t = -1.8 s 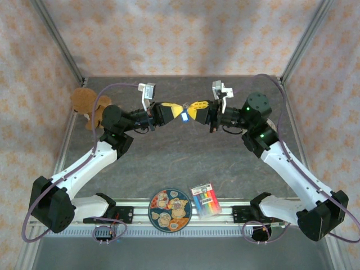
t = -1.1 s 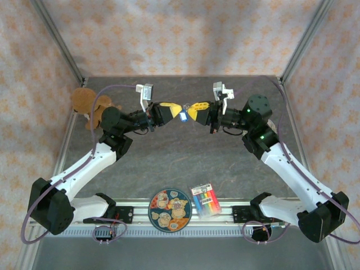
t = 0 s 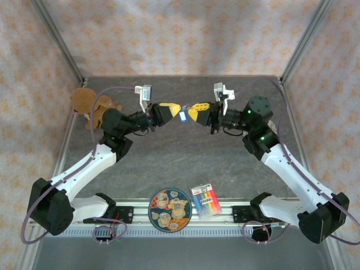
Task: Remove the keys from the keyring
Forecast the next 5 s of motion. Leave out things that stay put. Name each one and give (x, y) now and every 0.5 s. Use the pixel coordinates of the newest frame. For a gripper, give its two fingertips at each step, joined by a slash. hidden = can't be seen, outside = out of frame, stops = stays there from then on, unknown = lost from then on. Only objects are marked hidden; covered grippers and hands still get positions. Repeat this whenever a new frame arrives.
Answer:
robot's left gripper: (179, 106)/(179, 106) (178, 104)/(178, 108) (176, 101)/(174, 106) (182, 103)/(176, 108) (184, 107)/(181, 109) (182, 107)/(182, 107) (181, 105)/(181, 105) (181, 104)/(181, 105) (179, 105)/(179, 105) (166, 93)/(164, 94) (164, 97)/(165, 100)
robot's right gripper: (190, 111)/(190, 111) (190, 111)/(190, 111) (189, 114)/(189, 114) (186, 113)/(186, 113) (186, 112)/(186, 112) (186, 111)/(186, 111) (186, 112)/(186, 112) (186, 113)/(186, 113) (184, 115)/(184, 115) (189, 114)/(189, 114) (187, 110)/(187, 110)

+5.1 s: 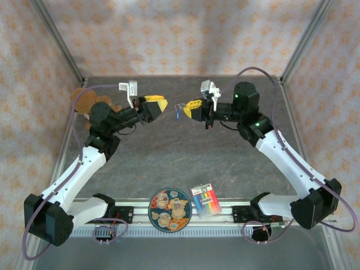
keyring with blue tag: (178, 111) (177, 106) (176, 105) (174, 110) (175, 108) (175, 108) (175, 109) (175, 106) (179, 105) (176, 103) (173, 107)
robot's left gripper: (163, 98)/(166, 101) (160, 102)/(166, 105) (163, 99)/(168, 102) (170, 99)/(173, 102) (171, 99)/(173, 101) (172, 99)/(174, 101) (175, 102)/(175, 102) (175, 97)/(175, 97) (166, 93)/(167, 94) (161, 99)/(165, 102) (155, 104)/(161, 107)
robot's right gripper: (185, 109)/(185, 109) (184, 100)/(184, 100) (182, 105)/(182, 105) (181, 107)/(181, 107) (181, 107)/(181, 107) (181, 106)/(181, 106) (181, 105)/(181, 105) (183, 107)/(183, 107) (184, 107)/(184, 107) (183, 103)/(183, 103) (180, 105)/(180, 105)

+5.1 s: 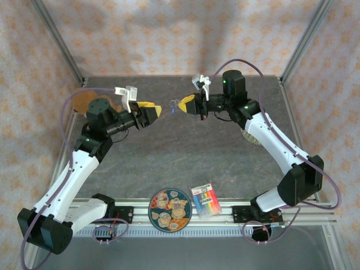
keyring with blue tag: (173, 107) (172, 110) (169, 116) (169, 116) (169, 115) (169, 116) (169, 115) (171, 111) (172, 106) (171, 111) (170, 116)
small silver key: (181, 102) (179, 106) (176, 109) (176, 110) (176, 109) (176, 109) (176, 110) (178, 107) (179, 103) (178, 107) (177, 110)
robot's left gripper: (154, 104)/(160, 107) (162, 103)/(166, 106) (164, 104)/(167, 106) (166, 103)/(168, 105) (168, 106)/(169, 108) (169, 108)/(169, 108) (168, 107)/(168, 107) (165, 103)/(166, 104) (160, 104)/(163, 107) (160, 106)/(164, 110) (165, 110)/(168, 113)
robot's right gripper: (180, 105)/(180, 105) (178, 108)/(178, 108) (175, 112)/(175, 112) (175, 112)/(175, 112) (175, 111)/(175, 111) (175, 111)/(175, 111) (175, 113)/(175, 113) (174, 110)/(174, 110) (178, 106)/(178, 106) (176, 116)/(176, 116) (175, 116)/(175, 116)

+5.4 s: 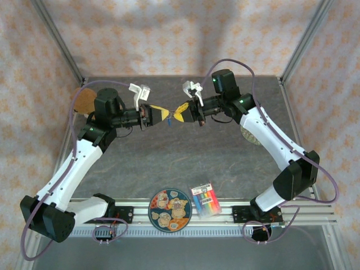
keyring with blue tag: (169, 119) (170, 117) (171, 115) (172, 115) (174, 119) (172, 113) (171, 115) (171, 118) (170, 118) (172, 116) (172, 115)
robot's left gripper: (168, 112)/(168, 112) (169, 110)/(169, 110) (169, 106)/(169, 106) (169, 105)/(169, 105) (167, 102)/(168, 103) (165, 105)/(168, 107) (166, 106)/(168, 109) (168, 110)/(170, 111) (169, 110)/(169, 110) (170, 107)/(170, 107) (170, 107)/(170, 107)

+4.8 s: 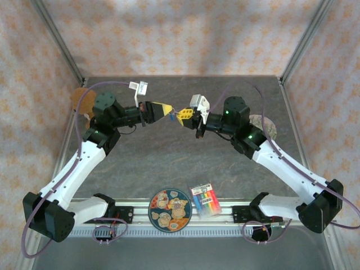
keyring with blue tag: (172, 115) (171, 116) (169, 118) (167, 119) (168, 121) (170, 125) (169, 125) (170, 123) (171, 122) (172, 118) (163, 121)
small silver key: (178, 114) (177, 115) (175, 117) hidden (175, 122) (176, 122) (177, 122) (178, 121) (178, 121) (174, 127) (185, 128)
robot's left gripper: (170, 107)/(170, 107) (170, 106)/(170, 106) (170, 107)/(170, 107) (169, 106)/(169, 106) (165, 105)/(166, 106) (162, 107)/(166, 109) (167, 114)/(169, 116) (170, 117)/(170, 118) (171, 114)/(171, 114) (169, 112)/(169, 112) (160, 113)/(160, 113)
robot's right gripper: (178, 116)/(178, 116) (177, 116)/(177, 116) (175, 118)/(175, 118) (171, 119)/(171, 119) (173, 121)/(173, 121) (178, 123)/(178, 123) (178, 122)/(178, 122) (178, 121)/(178, 121) (179, 119)/(179, 119) (175, 126)/(175, 126) (186, 128)/(186, 128)

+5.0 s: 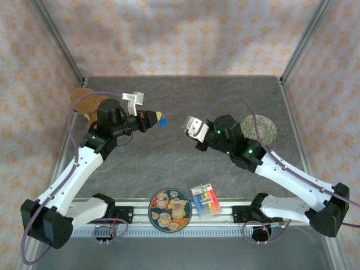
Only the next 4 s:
keyring with blue tag: (163, 121) (158, 131) (155, 138) stops
small silver key: (185, 128) (190, 132) (193, 135) hidden hidden hidden (210, 134) stops
robot's left gripper: (160, 114)/(160, 114) (154, 131)/(155, 131) (149, 133)/(154, 132) (141, 125)/(148, 124) (139, 128)/(148, 127) (139, 129)/(148, 127) (114, 128)/(135, 124) (102, 134)/(122, 131) (102, 127)/(122, 123)
robot's right gripper: (187, 129)/(187, 129) (193, 139)/(193, 139) (197, 135)/(197, 135) (205, 127)/(205, 127) (209, 130)/(209, 130) (215, 130)/(220, 131) (238, 114)/(259, 120) (248, 127)/(267, 133) (243, 124)/(262, 129)

